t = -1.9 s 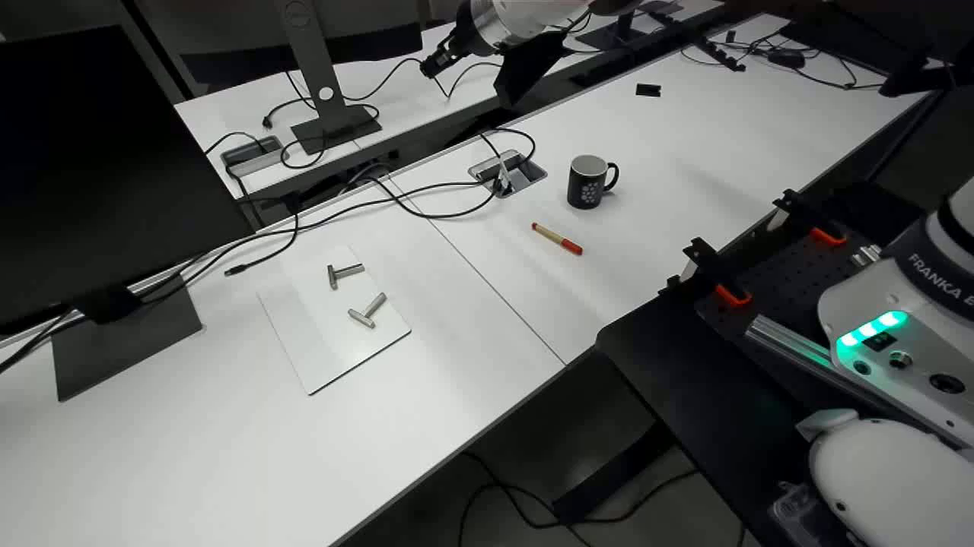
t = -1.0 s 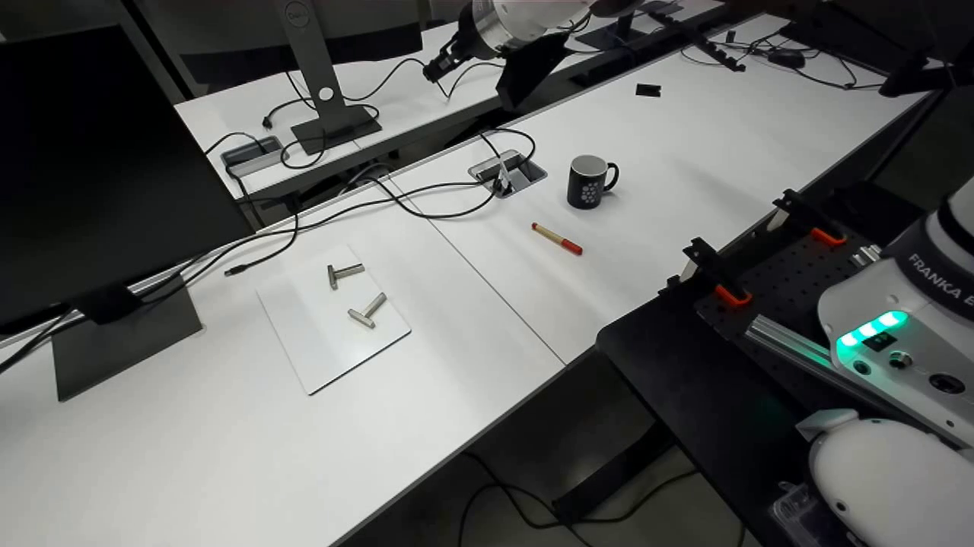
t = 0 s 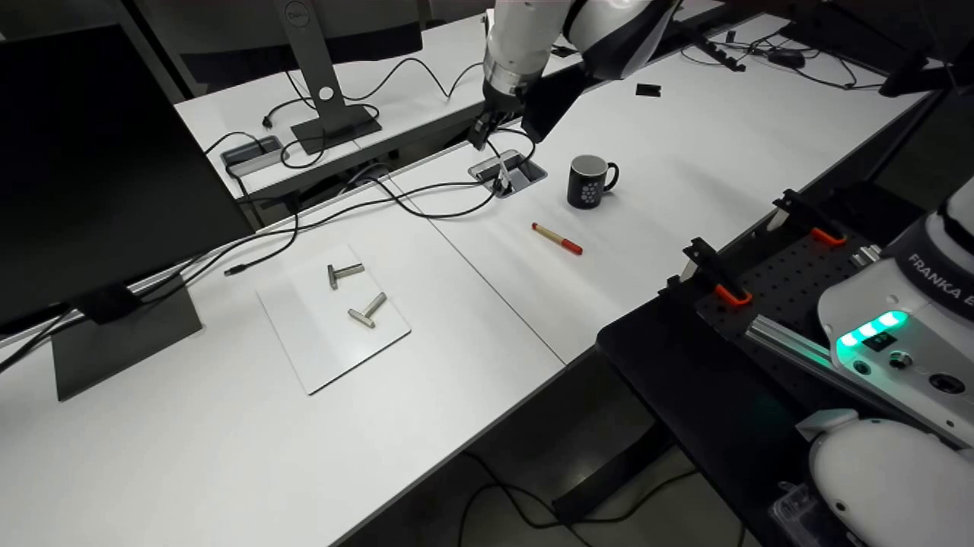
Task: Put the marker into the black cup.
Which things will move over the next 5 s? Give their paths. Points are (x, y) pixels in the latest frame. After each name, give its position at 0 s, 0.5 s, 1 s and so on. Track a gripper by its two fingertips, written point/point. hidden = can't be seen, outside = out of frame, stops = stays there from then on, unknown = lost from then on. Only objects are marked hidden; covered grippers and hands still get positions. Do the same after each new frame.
gripper: (505, 118)/(479, 148) (514, 150)/(491, 180) (532, 164)/(508, 194) (550, 175)/(525, 203) (554, 178)/(528, 205) (555, 189)/(530, 215) (547, 209)/(523, 232) (545, 214)/(521, 237) (557, 214)/(533, 236) (560, 217)/(537, 239) (555, 224)/(543, 235)

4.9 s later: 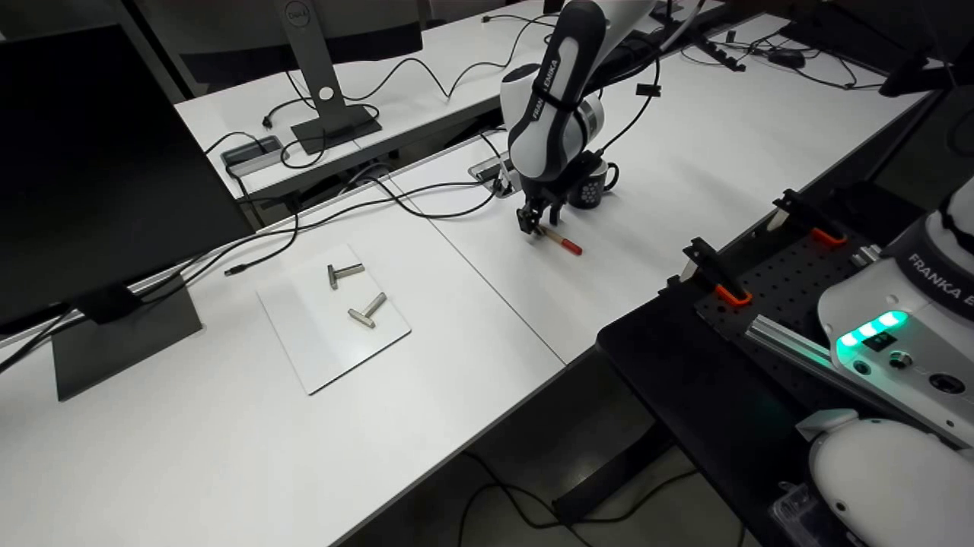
gripper: (556, 224)/(542, 236) (549, 230)/(549, 230) (549, 230)/(549, 230) (549, 228)/(549, 228) (549, 224)/(549, 224) (552, 216)/(540, 225) (547, 204)/(523, 226) (542, 208)/(518, 232) (554, 211)/(529, 235) (550, 219)/(526, 242) (550, 225)/(527, 246)

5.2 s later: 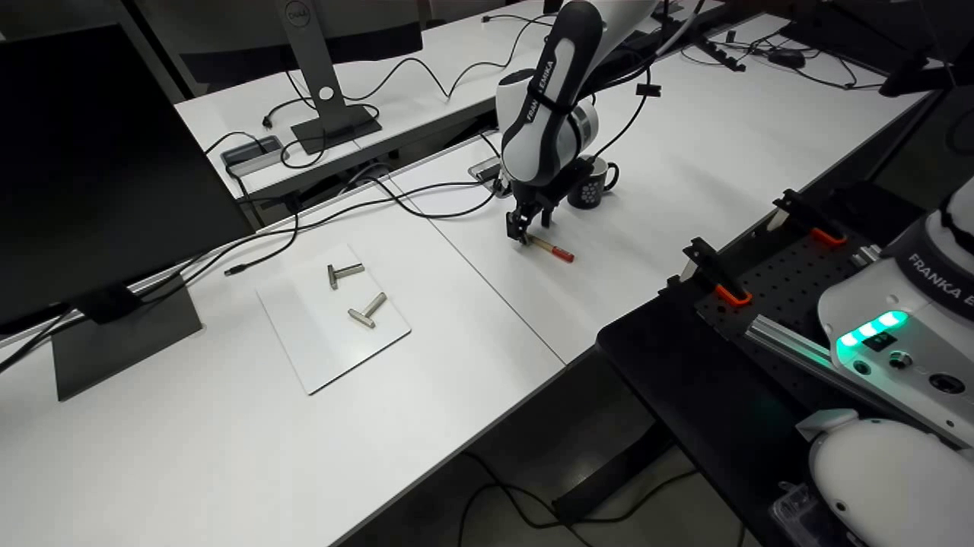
tan marker with red cap: (548, 246) (554, 242) (550, 244) (550, 242) (536, 247) (518, 257) stops
gripper: (547, 227)/(527, 245) (540, 233)/(533, 239) (537, 237)/(537, 237) (537, 236)/(537, 236) (536, 225)/(536, 225) (540, 223)/(535, 227) (540, 216)/(520, 231) (525, 213)/(500, 234) (527, 219)/(502, 239) stops

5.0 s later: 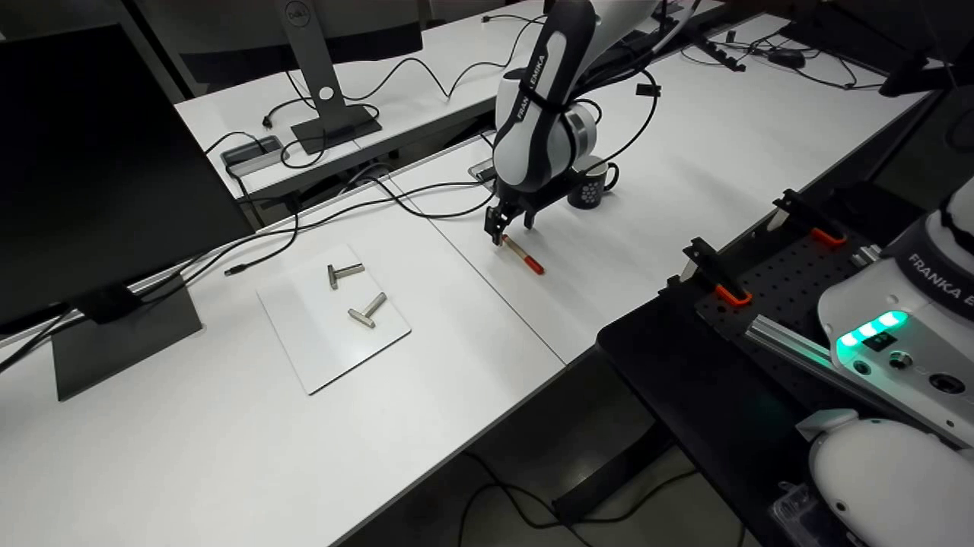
tan marker with red cap: (524, 254) (522, 255) (521, 255) (524, 254) (532, 250) (534, 244) (540, 227) (550, 214) (568, 192) (580, 175) (585, 165)
gripper: (528, 227)/(500, 244) (534, 227)/(505, 246) (532, 230)/(504, 251) (526, 236)/(512, 246) (522, 238)/(518, 241) (524, 231)/(520, 234) (529, 211)/(524, 214) (539, 198)/(534, 201) (559, 171)/(554, 174) (568, 151)/(563, 154) (575, 142)/(569, 145)

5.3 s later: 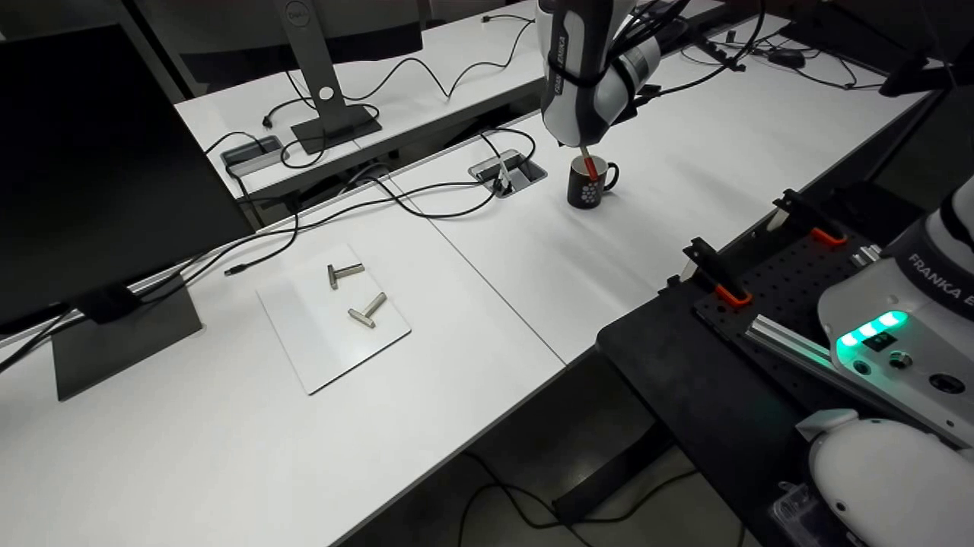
gripper: (580, 133)/(574, 136) (584, 125)/(578, 128) (586, 125)/(580, 127) (594, 124)/(588, 126) (593, 120)/(587, 121) (593, 114)/(587, 114) (600, 117)/(579, 118) (604, 114)/(565, 116) (575, 118)/(538, 130) (567, 116)/(536, 141) (559, 110)/(532, 140)

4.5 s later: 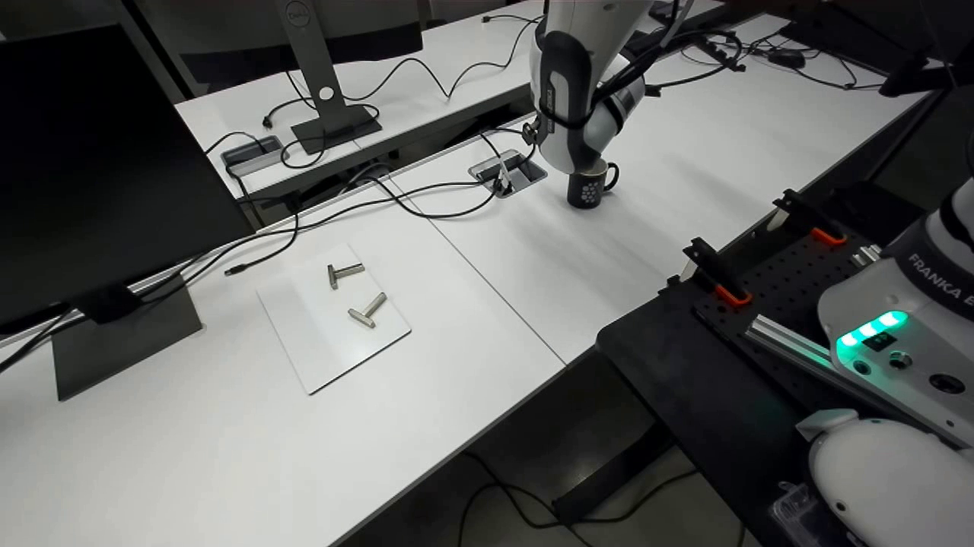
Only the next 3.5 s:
gripper: (568, 117)/(536, 141) (559, 110)/(532, 140) (534, 111)/(507, 139) (474, 60)/(442, 82) (486, 43)/(454, 63) outside/(400, 5) outside outside

